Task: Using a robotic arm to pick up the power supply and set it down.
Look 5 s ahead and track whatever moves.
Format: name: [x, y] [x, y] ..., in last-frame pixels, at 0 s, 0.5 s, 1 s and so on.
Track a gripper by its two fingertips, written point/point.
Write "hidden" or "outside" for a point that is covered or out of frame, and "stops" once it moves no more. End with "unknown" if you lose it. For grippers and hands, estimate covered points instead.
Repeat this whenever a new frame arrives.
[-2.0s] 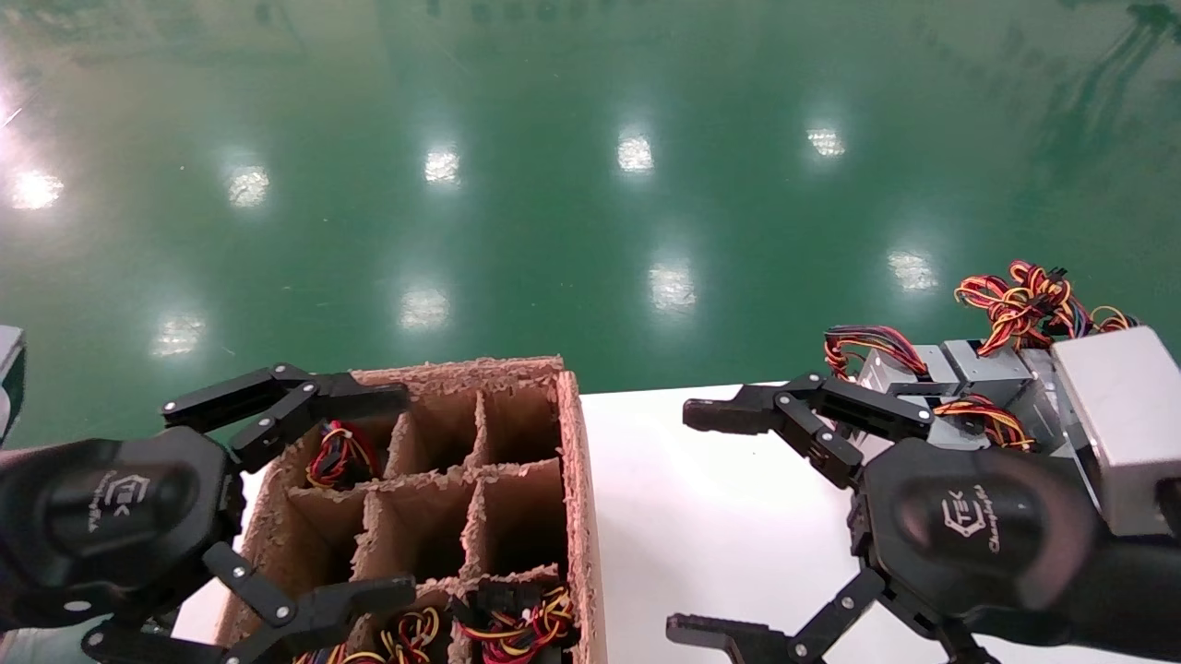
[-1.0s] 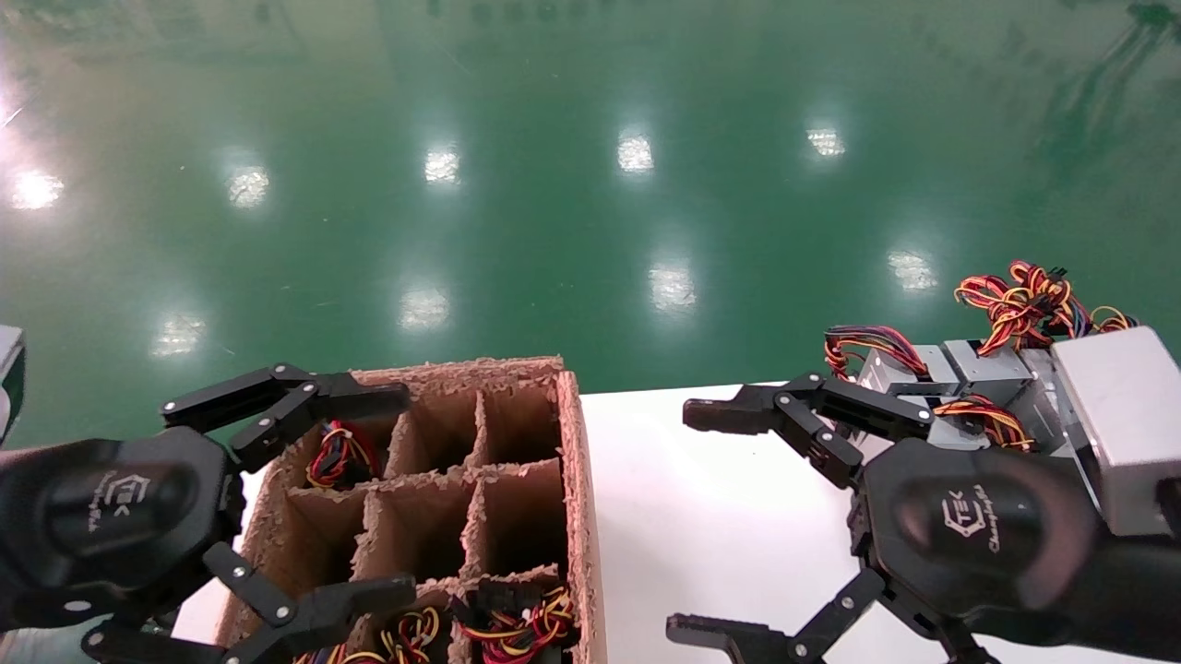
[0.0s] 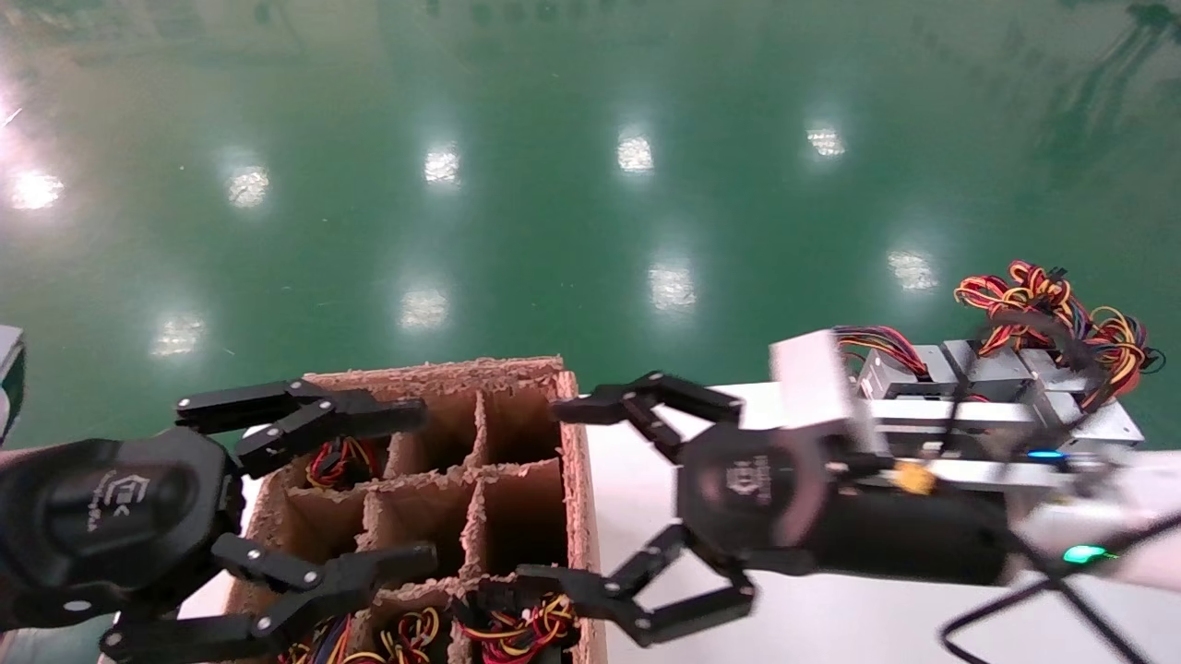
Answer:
gray power supply with colored cables: [351, 470] [351, 470] [351, 470] [351, 470] [351, 470] [351, 470] [351, 470] [351, 470] [351, 470] [351, 458] [352, 424]
robot's left gripper: [423, 567]/[419, 416] [440, 522]/[437, 447] [444, 492]/[443, 473] stops
robot's right gripper: [564, 559]/[585, 428] [433, 552]/[462, 434] [348, 548]/[384, 437] [340, 521]/[382, 423] [331, 472]/[379, 388] [299, 478]/[350, 393] [297, 492]/[347, 410] [307, 478]/[347, 416] [325, 447]/[344, 420] [338, 408]/[346, 399] [322, 317]/[330, 309]

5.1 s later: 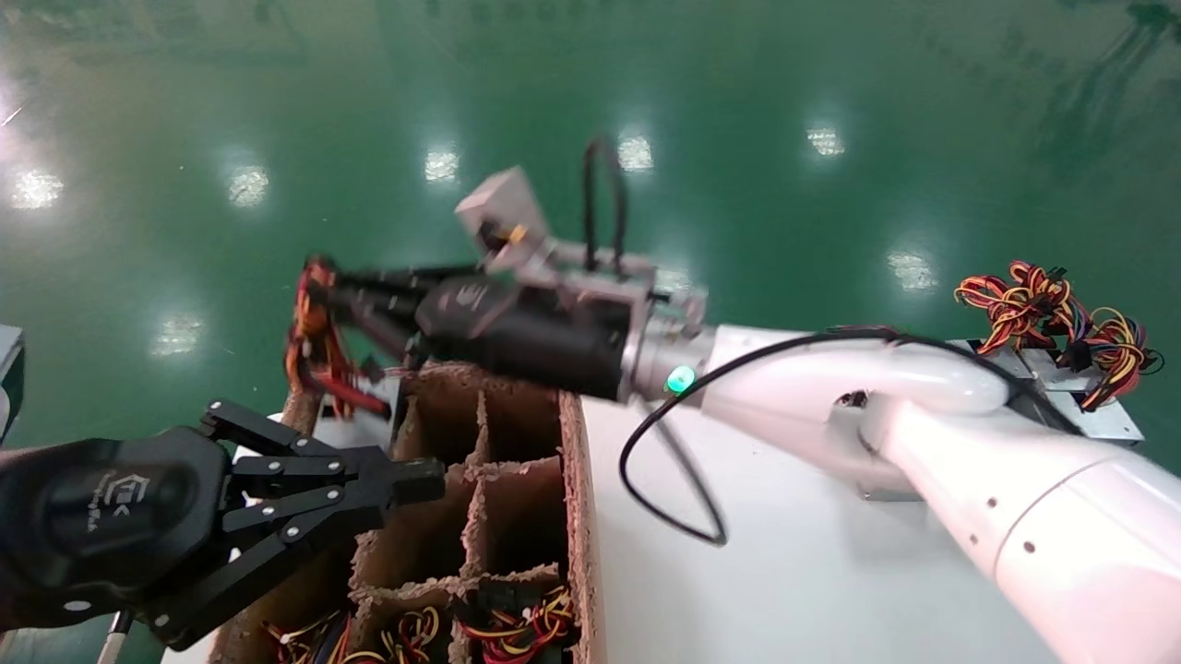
gray power supply with colored cables: [352, 417] [443, 250] [613, 155] [748, 212] [858, 333] [1023, 382] [1170, 456] [1164, 525] [1144, 526] [1126, 503] [1106, 492]
robot's right gripper: [321, 283]/[329, 276] [393, 47]/[401, 43] outside [818, 19]/[824, 15] [967, 172]/[972, 168] outside outside outside outside outside outside

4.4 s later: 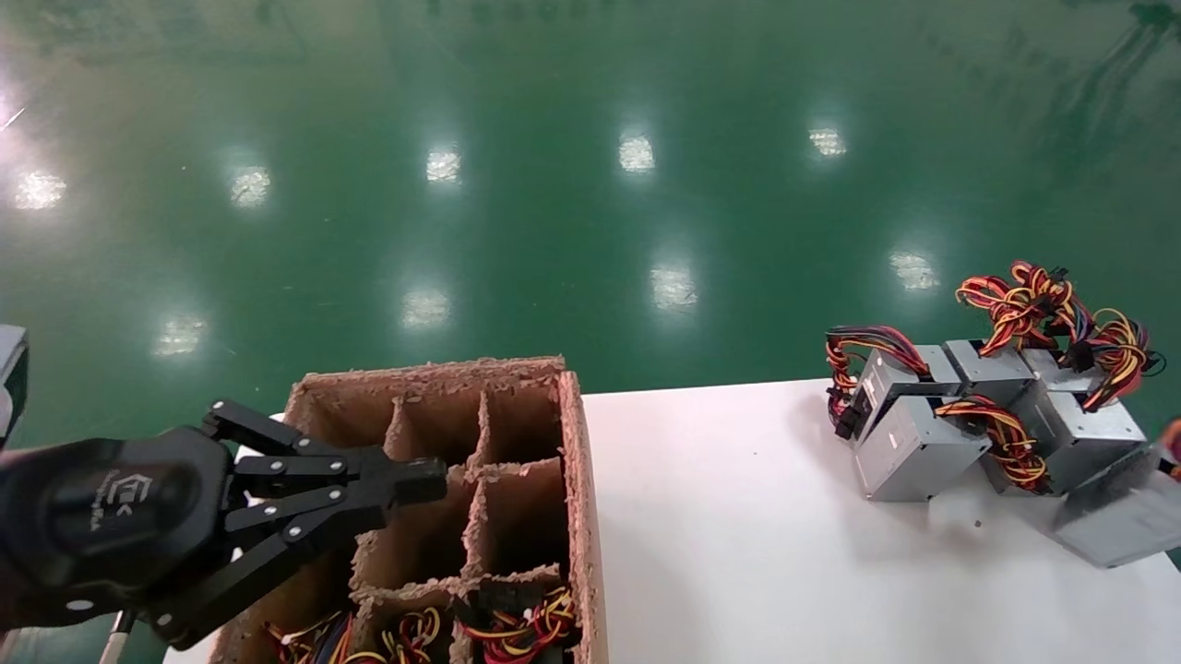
gray power supply with colored cables: [1129, 505] [1110, 494] [1091, 483] [1091, 483] [1091, 483] [1091, 483] [1091, 483] [1091, 483] [1091, 483] hidden [1091, 483]
robot's left gripper: [444, 487]/[444, 478] [444, 487]/[444, 478] [444, 487]/[444, 478] [444, 487]/[444, 478] [444, 487]/[444, 478] [444, 487]/[444, 478] [444, 487]/[444, 478] [444, 487]/[444, 478] [444, 492]/[443, 473] [440, 521]/[437, 448] [423, 566]/[420, 417]
robot's right gripper: outside outside [1179, 372]/outside outside [946, 266]/[993, 265] [648, 276]/[703, 253] [472, 402]/[529, 339] [408, 423]/[468, 326] [437, 493]/[483, 334] [547, 608]/[565, 402] [681, 614]/[688, 439]

